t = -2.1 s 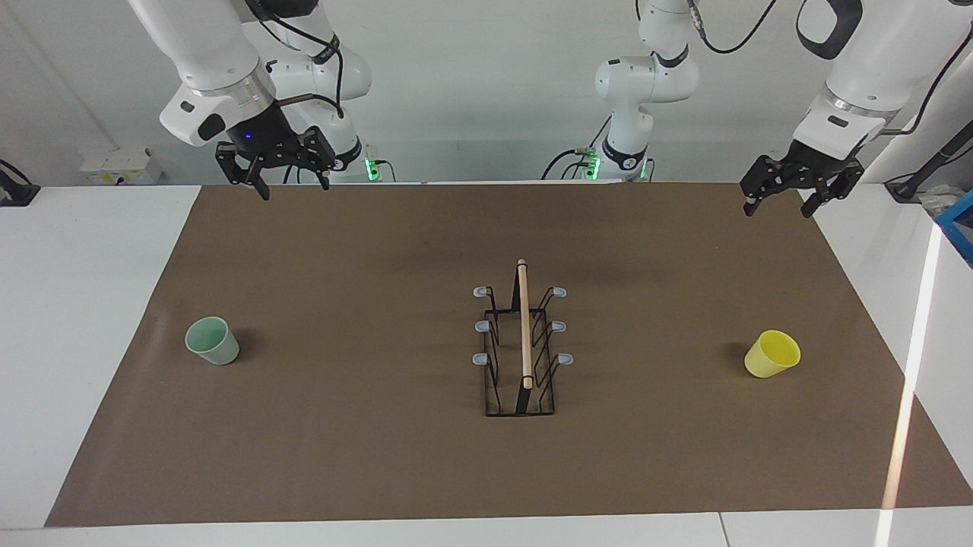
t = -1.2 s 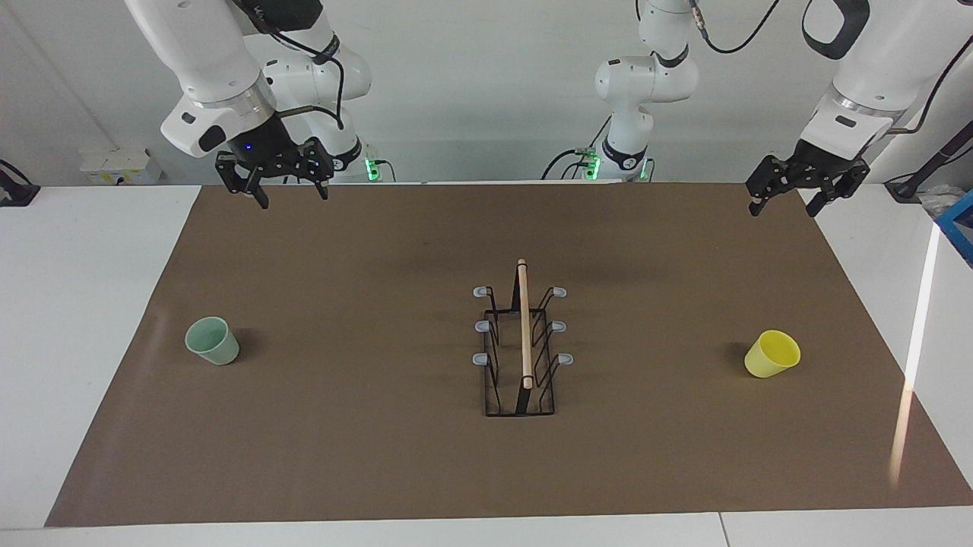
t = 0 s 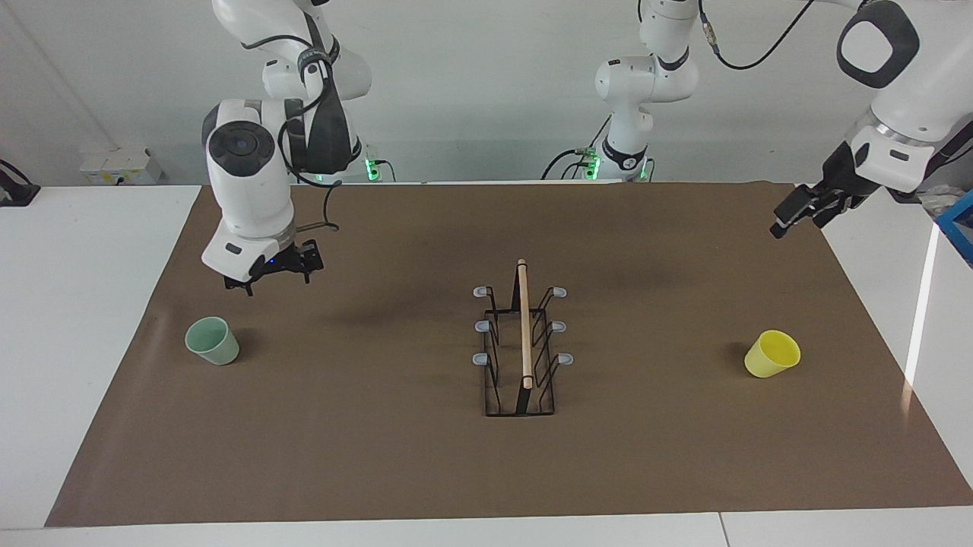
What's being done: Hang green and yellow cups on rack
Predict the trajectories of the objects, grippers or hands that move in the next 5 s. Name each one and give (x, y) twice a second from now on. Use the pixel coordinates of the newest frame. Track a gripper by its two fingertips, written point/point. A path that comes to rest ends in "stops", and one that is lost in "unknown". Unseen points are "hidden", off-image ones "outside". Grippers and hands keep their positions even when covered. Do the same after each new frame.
robot's left gripper: (785, 239)/(820, 228) (825, 291)/(822, 262) (843, 336)/(817, 296) (856, 360)/(822, 321) (837, 378)/(803, 341) (810, 373)/(778, 337) (808, 375)/(772, 341) (791, 378)/(753, 348) (786, 383)/(746, 355) (771, 393)/(742, 375) (802, 387)/(771, 367)
robot's right gripper: (250, 294)/(302, 282) (244, 304)/(288, 285) (226, 310)/(256, 279) (243, 336)/(255, 300) (249, 354)/(252, 318) (226, 356)/(230, 321) (217, 356)/(220, 323) (217, 357)/(219, 325) (207, 361)/(208, 328) (200, 360)/(201, 337) (203, 359)/(204, 336)

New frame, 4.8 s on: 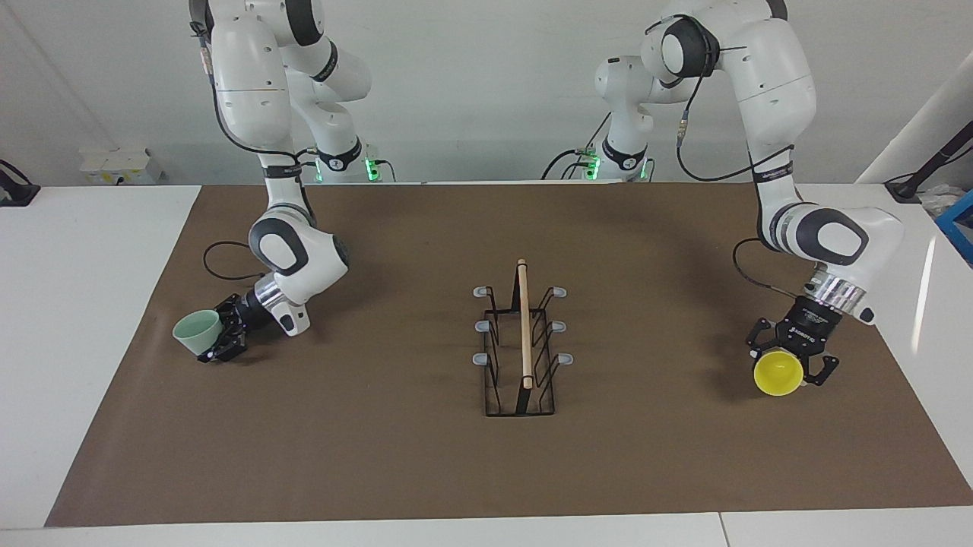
green cup: (199, 333) (206, 331) (251, 305) (295, 283) (326, 264) (340, 246) (366, 228) (429, 229) (453, 244) (474, 258) (481, 275)
yellow cup: (778, 371) (791, 362) (791, 319) (720, 297) (658, 283) (619, 281) (590, 279) (579, 278) (570, 281) (556, 299) (553, 303)
robot's left gripper: (786, 391)/(755, 373) (813, 379)/(784, 357) (804, 344)/(785, 322) (723, 320)/(725, 300) (656, 310)/(674, 293) (601, 305)/(626, 295) (588, 304)/(611, 294) (575, 301)/(598, 293) (561, 304)/(585, 297) (551, 303)/(583, 292) (572, 308)/(604, 297)
robot's right gripper: (201, 360)/(201, 337) (214, 354)/(219, 331) (258, 328)/(269, 304) (301, 308)/(317, 284) (328, 283)/(348, 257) (350, 267)/(369, 239) (382, 240)/(401, 213) (439, 245)/(458, 219) (461, 263)/(479, 239) (482, 275)/(501, 249) (488, 297)/(506, 272)

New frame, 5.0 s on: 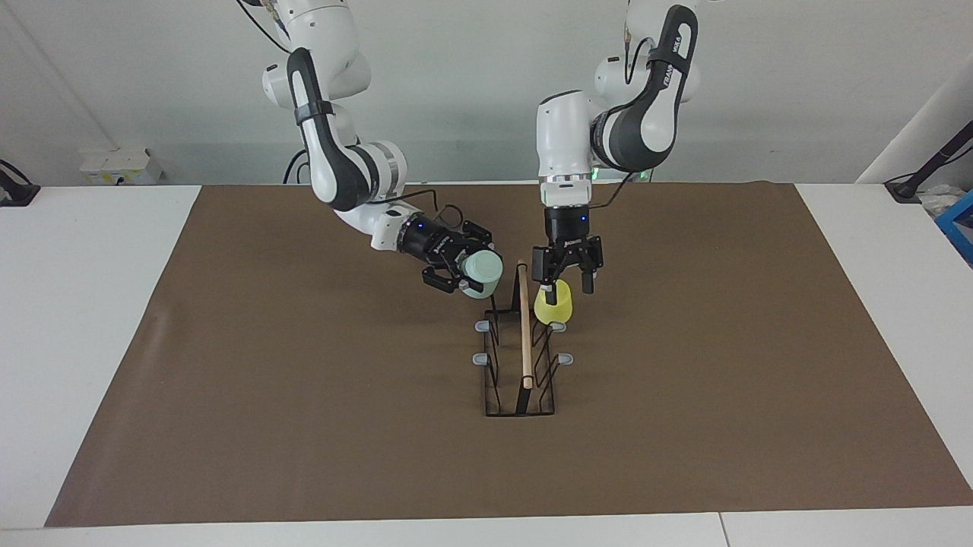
green cup: (480, 273) (487, 289) (489, 298) (488, 298) stops
robot's left gripper: (568, 307)/(600, 296) (617, 314)/(645, 300) (664, 312)/(699, 293) (727, 281)/(774, 268) (745, 238)/(797, 230) (760, 216)/(812, 211) (757, 204)/(808, 201) stops
robot's right gripper: (487, 295)/(505, 270) (493, 306)/(510, 281) (494, 312)/(510, 286) (491, 313)/(508, 288) (482, 318)/(505, 284) (478, 322)/(501, 288) (471, 324)/(493, 293) (458, 329)/(481, 299) (454, 329)/(478, 300) (441, 322)/(465, 295) (422, 326)/(441, 301)

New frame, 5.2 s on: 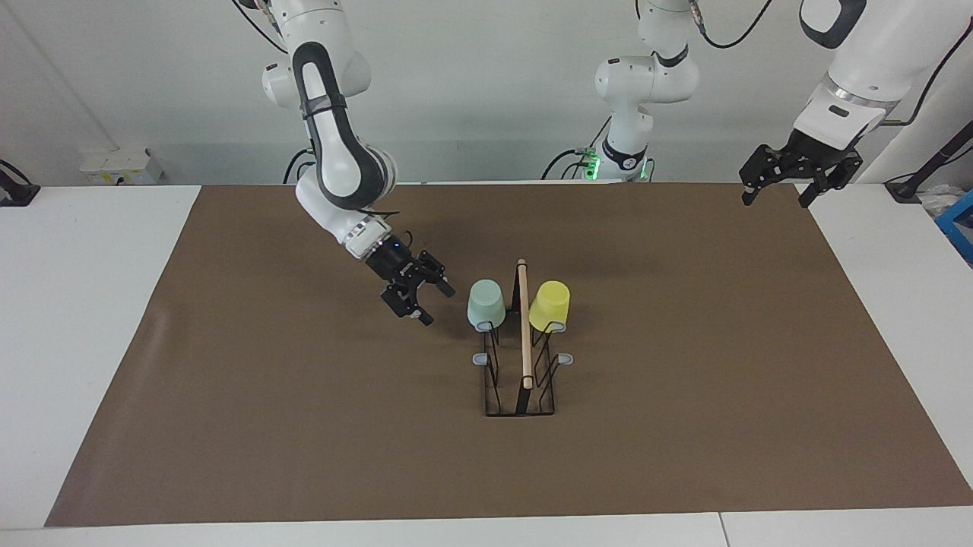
robot's right gripper: (405, 331)/(423, 307) (354, 341)/(365, 317) (321, 316)/(331, 282) (281, 262)/(306, 224) (247, 209)/(291, 183) (253, 192)/(302, 175) (234, 195)/(286, 181) (226, 210)/(280, 198) (240, 211)/(293, 202) stops

